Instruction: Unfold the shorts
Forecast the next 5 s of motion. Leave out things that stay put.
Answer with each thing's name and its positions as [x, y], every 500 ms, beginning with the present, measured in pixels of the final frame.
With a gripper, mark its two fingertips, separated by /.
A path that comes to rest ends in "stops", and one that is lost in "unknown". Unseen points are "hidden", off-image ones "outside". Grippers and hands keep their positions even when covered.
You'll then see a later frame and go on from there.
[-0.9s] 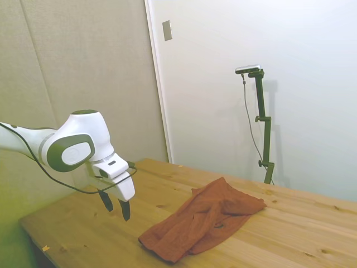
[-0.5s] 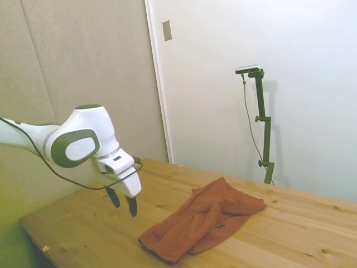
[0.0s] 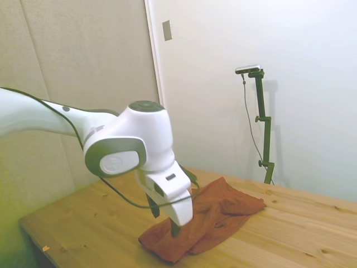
rust-brown shorts: [201, 220] [201, 220] [201, 220] [201, 220] [199, 220] [197, 219] [194, 219] [191, 220] [189, 220] stops
gripper: [175, 234]/[159, 216] [190, 264]/[174, 239] [187, 261]/[170, 237] [181, 255]/[170, 241] [179, 248]/[174, 242] [161, 219]/[161, 219] [144, 205]/[144, 205] [128, 205]/[128, 205] [131, 209]/[123, 204] [133, 209]/[116, 199] [162, 191]/[143, 181]

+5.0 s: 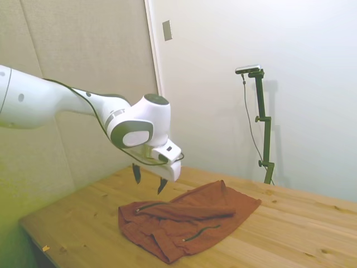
rust-brown shorts: [189, 222] [189, 222] [189, 222] [189, 222] [189, 222] [189, 221] [189, 220] [188, 217] stops
gripper: [162, 191]/[143, 181] [228, 202]/[212, 190] [236, 218]/[225, 204] [233, 220]/[222, 206] [230, 217]/[223, 209] [228, 214]/[227, 213] [215, 190]/[215, 190] [191, 169]/[191, 169] [186, 162]/[186, 162] [174, 157]/[174, 157] [171, 156]/[169, 154]

